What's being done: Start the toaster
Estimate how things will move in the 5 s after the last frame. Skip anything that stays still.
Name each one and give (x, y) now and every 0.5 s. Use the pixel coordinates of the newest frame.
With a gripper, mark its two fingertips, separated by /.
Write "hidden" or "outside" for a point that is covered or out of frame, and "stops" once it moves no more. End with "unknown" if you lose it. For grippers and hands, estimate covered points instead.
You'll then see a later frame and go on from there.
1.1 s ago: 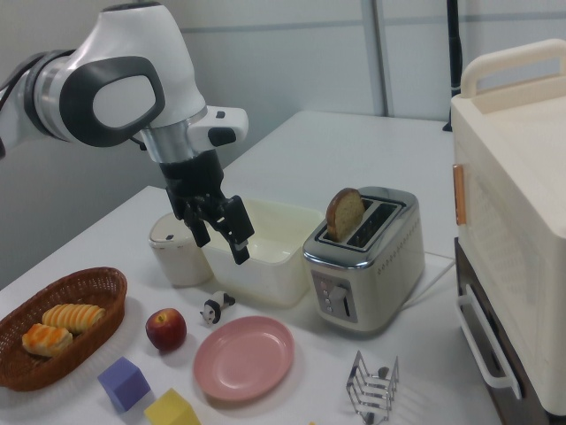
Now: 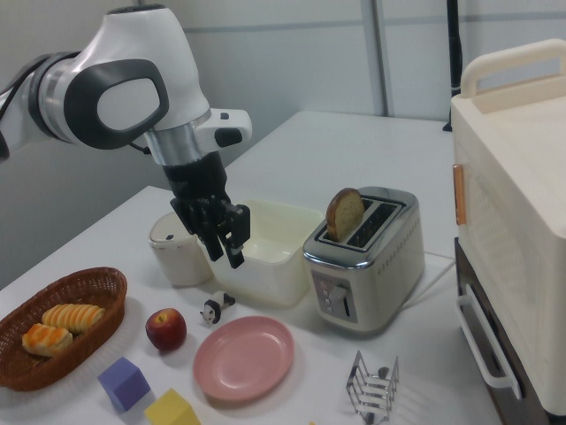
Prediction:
toaster lever: (337, 294) (337, 294) (337, 294) (337, 294) (337, 294) (337, 294) (338, 299) (340, 307) (341, 312) (341, 315) (342, 317)
slice of bread: (345, 216) (345, 216) (345, 216) (345, 216) (345, 216) (345, 216) (346, 220) (348, 227) (348, 230) hidden hidden
gripper: (240, 264)/(219, 258) (230, 263)/(230, 263) (243, 264)/(243, 264) (286, 274)/(286, 274) (312, 281)/(312, 281) (326, 284)/(326, 284) (341, 289)/(341, 289) (342, 303)/(342, 303) (345, 316)/(344, 316) (346, 321)/(346, 321) (348, 314)/(347, 314)

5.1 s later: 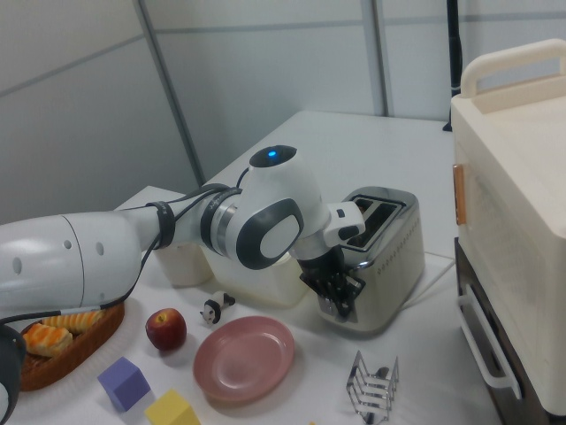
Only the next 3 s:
toaster lever: (342, 318) (340, 306) (338, 297) stops
gripper: (348, 313)/(347, 313) (345, 304)/(345, 304) (333, 295)/(333, 295) (312, 276)/(311, 276) (263, 269)/(262, 268) (231, 260)/(220, 257) (251, 261)/(210, 253)

